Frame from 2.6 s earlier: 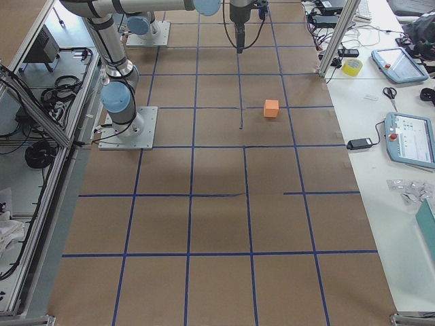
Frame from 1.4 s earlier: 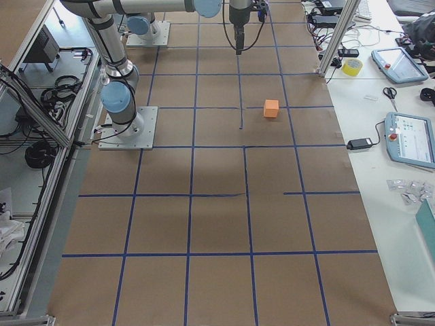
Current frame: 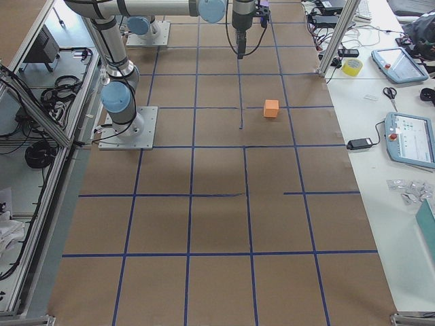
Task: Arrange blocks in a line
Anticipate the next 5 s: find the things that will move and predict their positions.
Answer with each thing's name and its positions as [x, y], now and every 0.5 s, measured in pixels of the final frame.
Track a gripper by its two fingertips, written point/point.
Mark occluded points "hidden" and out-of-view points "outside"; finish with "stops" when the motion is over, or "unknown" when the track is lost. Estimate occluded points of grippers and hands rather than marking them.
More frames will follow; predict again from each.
orange block: [271, 109] [271, 109] [271, 109] [271, 109] [271, 109] [271, 108] [271, 108] [270, 99] [268, 86] [266, 73] [262, 67]
robot's right gripper: [239, 45]/[240, 59] [245, 52]/[245, 66] [260, 69]/[261, 83] [269, 88]/[269, 101] [271, 97]/[270, 110] [270, 100]/[270, 113] [270, 104]/[269, 114] [273, 100]/[273, 108] [274, 81]/[275, 88] [265, 69]/[267, 76] [260, 63]/[261, 70]

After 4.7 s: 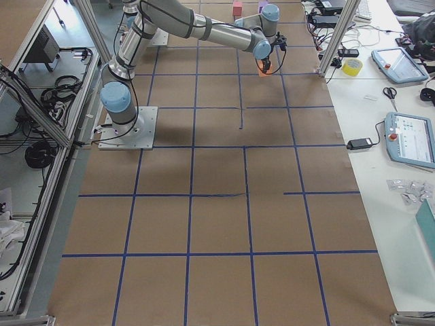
orange block: [265, 69] [261, 66] [260, 66] [260, 66] [260, 66] [260, 66] [260, 66] [260, 66] [260, 66] [259, 62] [257, 42]
robot's left gripper: outside outside outside outside outside outside [254, 12]/[257, 19] [259, 42]/[263, 50] [261, 58]/[264, 66] [262, 60]/[264, 65] [263, 28]/[265, 33]
robot's right gripper: [262, 66]/[264, 73] [259, 63]/[260, 70] [257, 64]/[259, 70] [258, 58]/[259, 69] [261, 49]/[262, 61] [260, 42]/[262, 55] [252, 42]/[253, 55] [240, 43]/[240, 56] [237, 45]/[240, 59] [234, 49]/[234, 63] [234, 46]/[233, 60]

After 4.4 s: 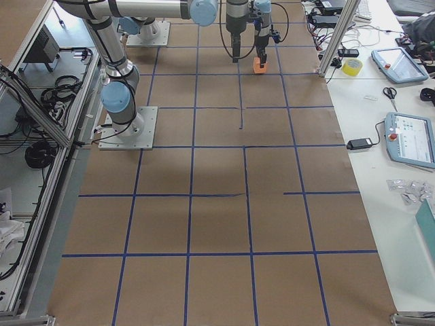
orange block: [260, 66] [258, 45] [256, 25] [254, 5] [252, 6] stops
robot's left gripper: [261, 62]/[263, 67] [264, 35]/[265, 40] [261, 6]/[262, 11] outside outside/[256, 0] outside/[255, 1] [254, 1]/[255, 4] [253, 5]/[254, 8] [252, 7]/[253, 10] [252, 7]/[253, 10] [253, 0]/[254, 6]

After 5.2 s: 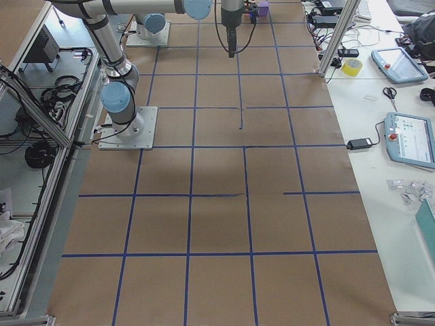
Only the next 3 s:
robot's left gripper: outside/[255, 2] outside outside outside outside stops

